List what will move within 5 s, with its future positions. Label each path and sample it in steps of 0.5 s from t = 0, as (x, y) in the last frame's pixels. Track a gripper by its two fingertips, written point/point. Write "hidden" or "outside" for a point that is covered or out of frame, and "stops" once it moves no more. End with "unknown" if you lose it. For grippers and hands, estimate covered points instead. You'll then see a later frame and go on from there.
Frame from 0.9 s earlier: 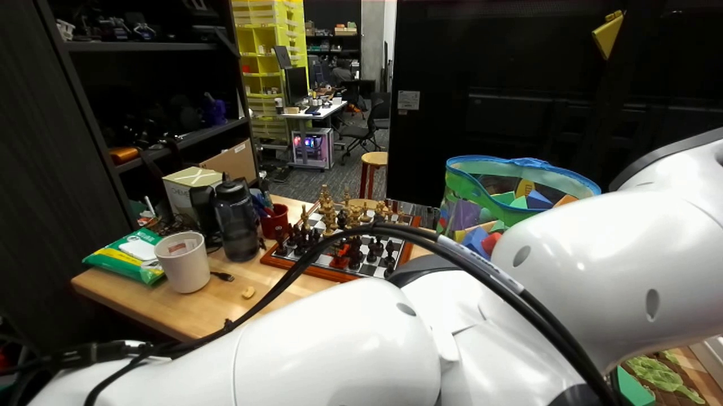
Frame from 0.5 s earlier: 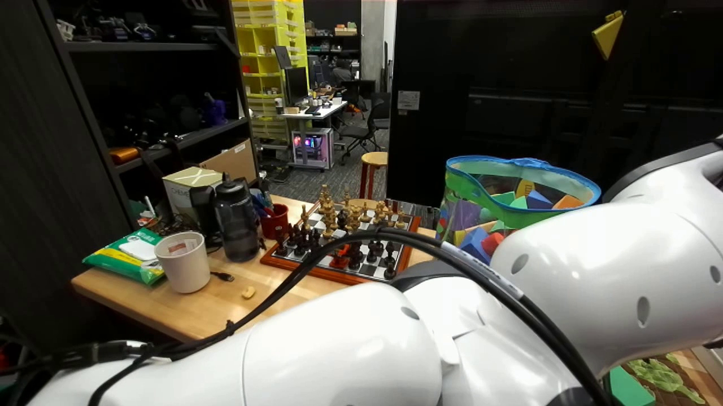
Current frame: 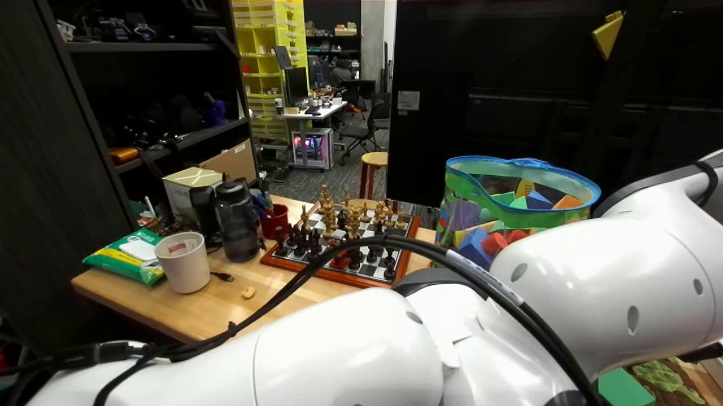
gripper: (647, 353)/(646, 332) (634, 364)/(634, 344) (632, 369)/(633, 345) (634, 370)/(635, 342) (634, 370)/(635, 342) (634, 371)/(635, 341) (638, 370)/(638, 335) (685, 360)/(680, 318) outside/(710, 305) (715, 349)/(692, 296) (709, 351)/(674, 299)

